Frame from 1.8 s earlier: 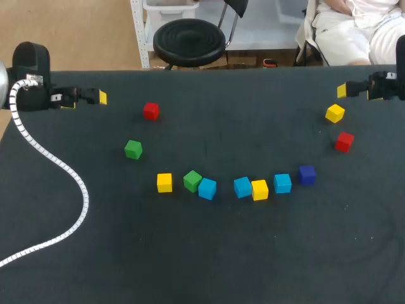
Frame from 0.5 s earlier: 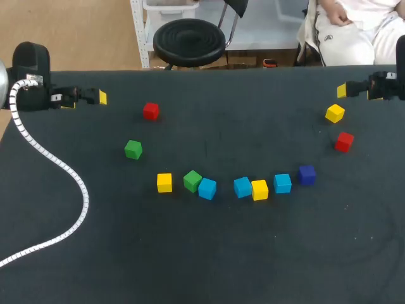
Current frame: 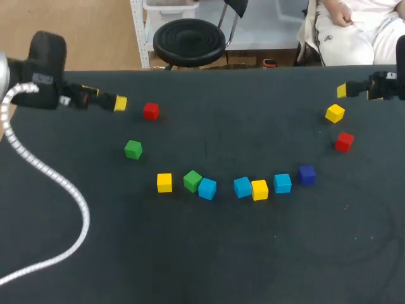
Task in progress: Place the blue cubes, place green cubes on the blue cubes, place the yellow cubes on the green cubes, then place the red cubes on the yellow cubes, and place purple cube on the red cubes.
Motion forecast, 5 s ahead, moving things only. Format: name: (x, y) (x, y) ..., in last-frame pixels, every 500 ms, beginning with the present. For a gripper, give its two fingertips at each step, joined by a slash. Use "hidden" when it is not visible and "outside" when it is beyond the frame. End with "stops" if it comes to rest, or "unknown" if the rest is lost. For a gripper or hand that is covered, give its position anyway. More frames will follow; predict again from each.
robot's left gripper: (97, 96)/(122, 104) (102, 101)/(112, 124) (108, 100)/(106, 123) (155, 110)/(148, 146) (156, 122)/(159, 156) (164, 113)/(163, 143) (161, 108)/(162, 139) (180, 114)/(180, 143) (181, 112)/(181, 137) (177, 109)/(179, 134) (179, 110)/(179, 133)

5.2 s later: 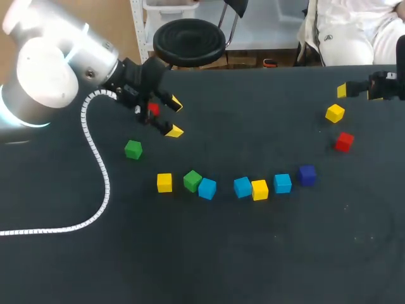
robot's right gripper: (341, 95)/(369, 97) (297, 99)/(324, 89) (263, 127)/(281, 108) (260, 125)/(272, 109) (246, 145)/(250, 125) (238, 186)/(229, 159) (250, 198)/(241, 171) (259, 201)/(246, 175) (261, 195)/(249, 169) (260, 199)/(244, 173) (253, 203)/(238, 176)

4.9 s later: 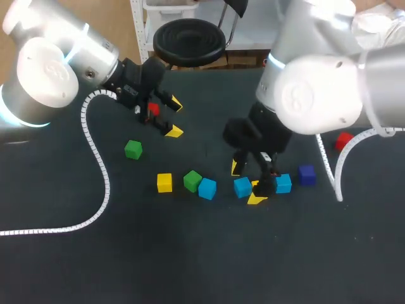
light blue cube: (242, 187) (242, 187) (242, 187) (241, 189) (232, 188) stops
robot's right gripper: (251, 202)/(236, 176) (252, 202)/(237, 175) (251, 203)/(238, 177) (239, 193)/(235, 184) (229, 192)/(227, 183) (234, 202)/(228, 183) (244, 206)/(232, 179) (245, 200)/(235, 173) (241, 197)/(232, 174) (236, 192)/(232, 182) (241, 200)/(231, 174)

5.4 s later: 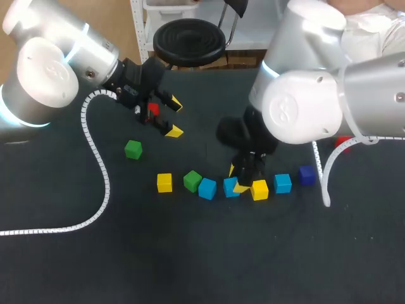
light blue cube: (232, 187) (235, 171) (232, 164) (232, 163) (233, 157) (229, 155) (229, 155) (230, 153) (228, 152) stops
robot's right gripper: (238, 192)/(233, 179) (240, 174)/(239, 165) (238, 166)/(236, 157) (237, 165)/(235, 156) (236, 156)/(235, 147) (233, 157)/(232, 148) (233, 157)/(233, 149) (236, 155)/(236, 146) (232, 155)/(231, 147) stops

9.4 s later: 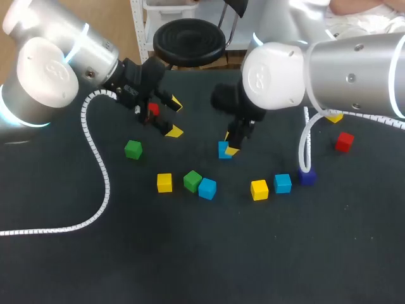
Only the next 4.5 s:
light blue cube: (282, 184) (282, 184) (282, 184) (282, 184) (282, 184) (282, 184) (282, 184) (282, 184) (280, 180) (275, 169)
robot's right gripper: (230, 153)/(229, 145) (233, 157)/(231, 134) (248, 160)/(246, 136) (273, 177)/(268, 151) (299, 198)/(291, 169) (294, 199)/(284, 167) (289, 196)/(279, 167) (289, 197)/(280, 168) (287, 192)/(279, 168) (279, 176)/(276, 167)

